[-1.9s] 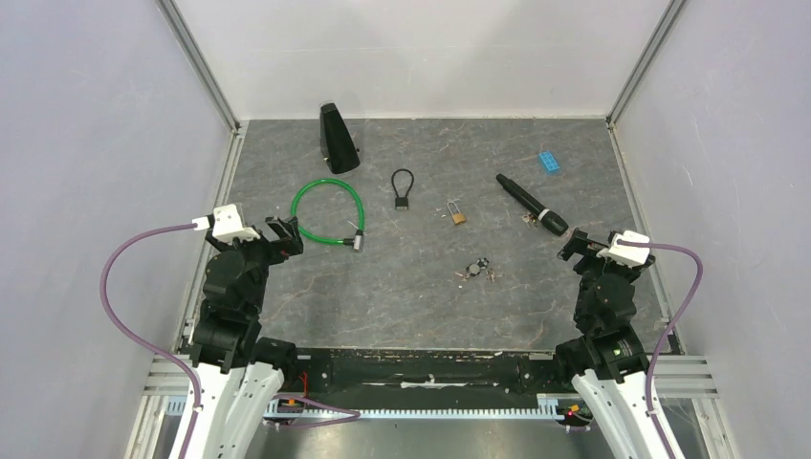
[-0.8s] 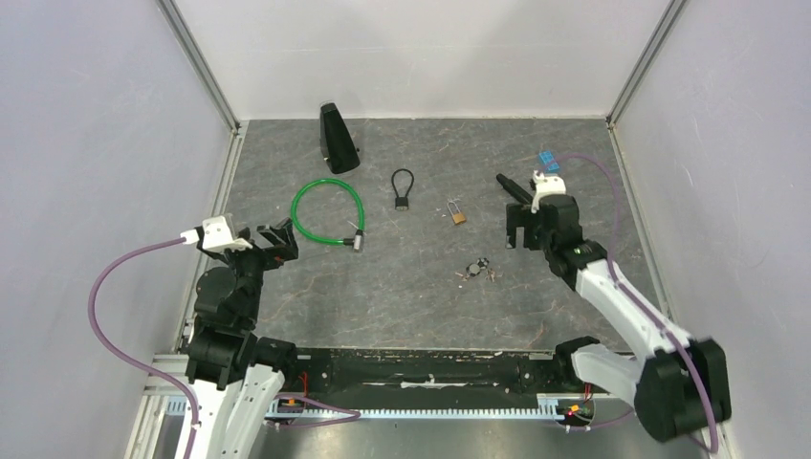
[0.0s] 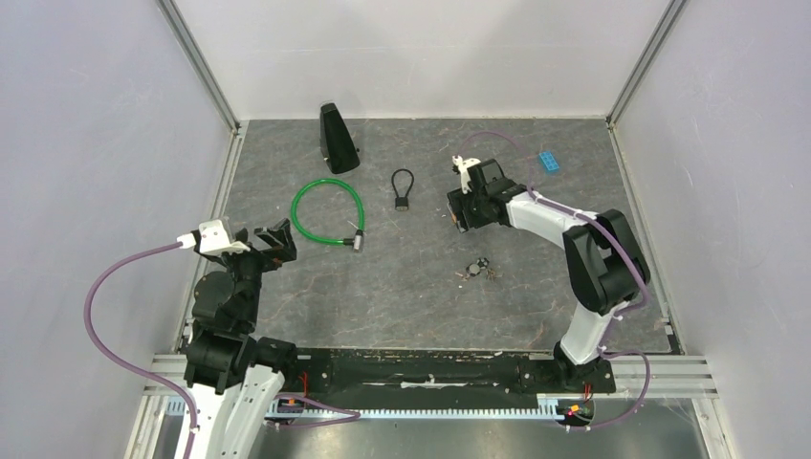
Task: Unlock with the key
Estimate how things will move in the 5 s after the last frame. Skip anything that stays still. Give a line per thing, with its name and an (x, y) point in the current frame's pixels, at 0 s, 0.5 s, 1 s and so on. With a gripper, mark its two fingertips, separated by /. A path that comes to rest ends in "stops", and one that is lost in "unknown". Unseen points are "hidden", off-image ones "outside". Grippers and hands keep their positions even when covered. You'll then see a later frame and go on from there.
brass padlock: (456, 213) hidden hidden hidden hidden (417, 299) stops
key with black-and-white keychain: (475, 268) (475, 268) (475, 268) hidden hidden hidden hidden (475, 268) (475, 268) (470, 270) (464, 284)
robot's right gripper: (460, 225)/(480, 218) (455, 223)/(469, 217) (454, 231)/(462, 227) (436, 283)/(443, 277) (410, 308)/(433, 290) (457, 272)/(486, 258) (460, 294)/(480, 283) (439, 276)/(457, 265) (464, 260)/(484, 247) (468, 277)/(478, 270) (476, 297)/(480, 294)

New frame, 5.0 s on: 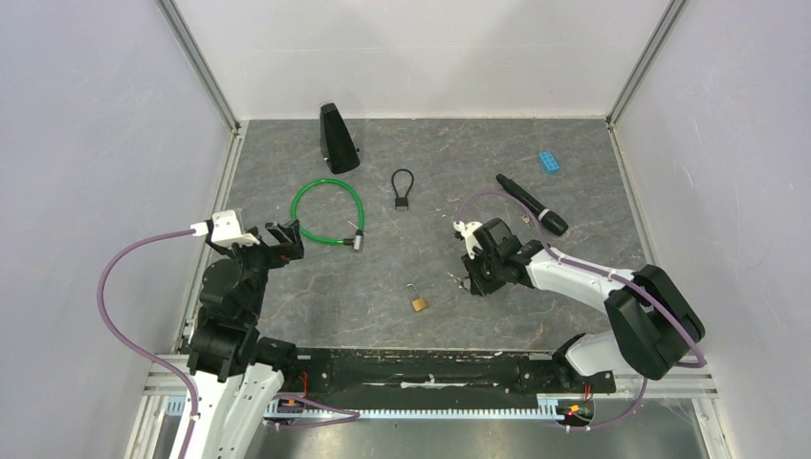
key with black-and-white keychain: (464, 283) (471, 296) (475, 303) (468, 308) (458, 307) (450, 299) (438, 292) (434, 291) (432, 289) (432, 288) (424, 271)
robot's left gripper: (258, 226)/(295, 219) (261, 226)/(298, 219) (268, 225)/(304, 220) (303, 231)/(335, 229) (352, 247)/(373, 241) (384, 256)/(400, 247) (410, 259)/(423, 249) (425, 263)/(433, 255) (431, 260)/(435, 256) stops
robot's right gripper: (474, 290)/(479, 287) (467, 304)/(483, 294) (457, 297)/(468, 289) (459, 296)/(462, 294) (454, 288)/(454, 287) (448, 283)/(448, 283) (435, 274)/(435, 274) (431, 273)/(431, 273) (431, 272)/(431, 272) (431, 270)/(431, 270) (430, 273)/(435, 266)

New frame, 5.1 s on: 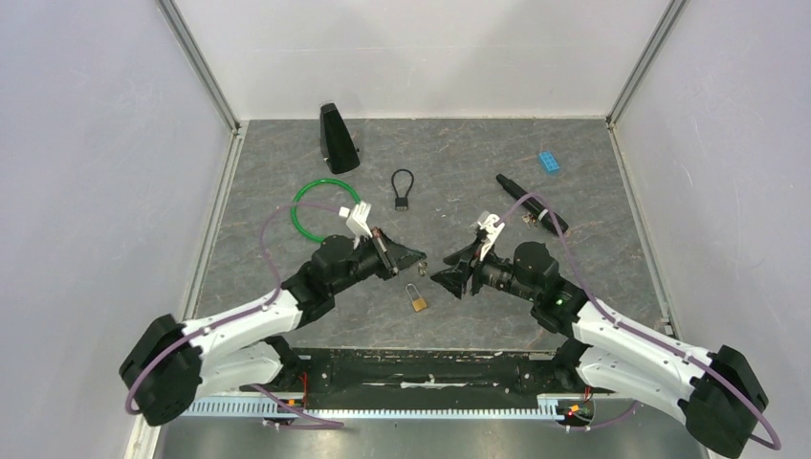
key with black-and-white keychain: (422, 266) (407, 247) (418, 256) (421, 242) (424, 247) (428, 258) (426, 261) (427, 262) (429, 262) (438, 271) (448, 280)
robot's left gripper: (425, 253)/(425, 253) (410, 225)/(410, 225) (420, 223)/(420, 223) (428, 225)/(428, 225) (429, 225)/(429, 225) (434, 227)/(434, 227) (435, 229)/(435, 229) (436, 229)/(436, 229) (414, 222)/(426, 231) (384, 252)/(406, 240) (399, 291)/(427, 279)
robot's right gripper: (431, 275)/(442, 260) (431, 269)/(444, 244) (430, 247)/(432, 231) (430, 242)/(430, 233) (429, 243)/(429, 239) (429, 244)/(429, 240) (429, 245)/(429, 243) (429, 244)/(429, 244) (431, 241)/(431, 241) (443, 255)/(443, 255) (450, 263)/(451, 263)

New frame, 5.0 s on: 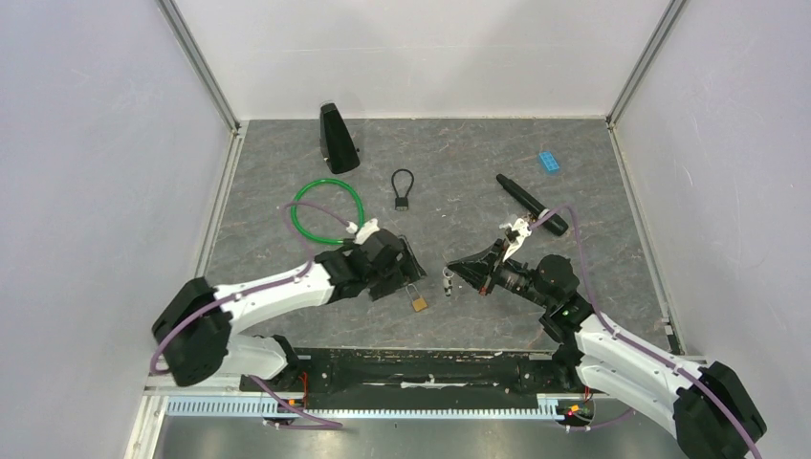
brass padlock: (417, 299) (417, 299) (417, 299) (417, 299) (412, 287) (408, 269) (413, 259) (418, 260) stops
key with black-and-white keychain: (447, 280) (455, 278) (460, 278) (462, 284) (457, 288) (446, 299) (436, 299) (432, 296) (430, 293) stops
robot's left gripper: (395, 288)/(423, 274) (406, 304)/(429, 294) (410, 303)/(426, 296) (412, 303)/(425, 298) (410, 299)/(420, 294) (403, 265)/(412, 259) (411, 260)/(419, 253) (417, 261)/(425, 254) stops
robot's right gripper: (449, 263)/(449, 263) (456, 262)/(456, 262) (461, 263)/(461, 262) (464, 268)/(465, 268) (462, 272)/(462, 272) (449, 283)/(449, 283) (435, 284)/(436, 284) (430, 279)/(430, 279) stops

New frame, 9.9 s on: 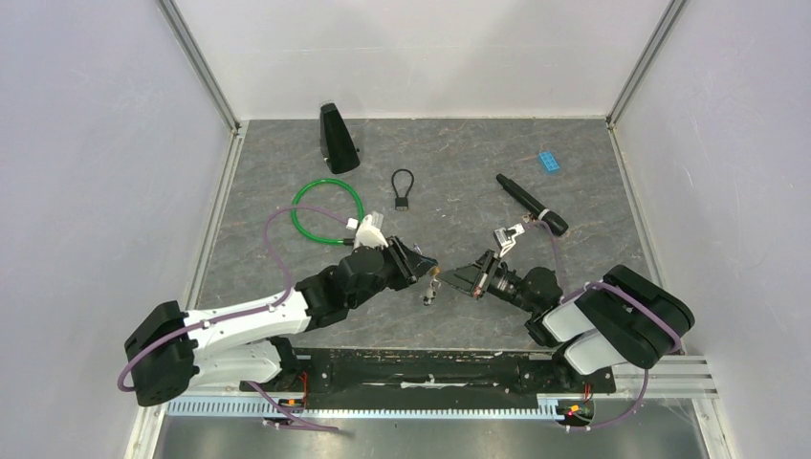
brass padlock: (430, 264) (431, 261) (428, 263) (427, 264) (428, 263) (431, 257) (436, 241) (432, 215) (445, 202) stops
key with black-and-white keychain: (432, 289) hidden (438, 279) (432, 283) (430, 286) (432, 284) (447, 262) (444, 233) (461, 222) stops
robot's left gripper: (429, 263)/(436, 260) (430, 257)/(436, 254) (424, 261)/(431, 257) (422, 264)/(430, 259) (423, 264)/(431, 260) (421, 262)/(430, 258) (355, 225)/(389, 214) (306, 225)/(343, 219) (306, 225)/(343, 222) (305, 225)/(342, 223) (315, 224)/(353, 224)
robot's right gripper: (437, 274)/(437, 274) (440, 269)/(441, 266) (438, 270)/(443, 261) (428, 267)/(433, 260) (428, 267)/(433, 260) (430, 263)/(431, 263) (443, 243)/(444, 243) (438, 214)/(439, 215) (451, 201)/(455, 203) (466, 196)/(482, 201) (492, 201)/(527, 200)

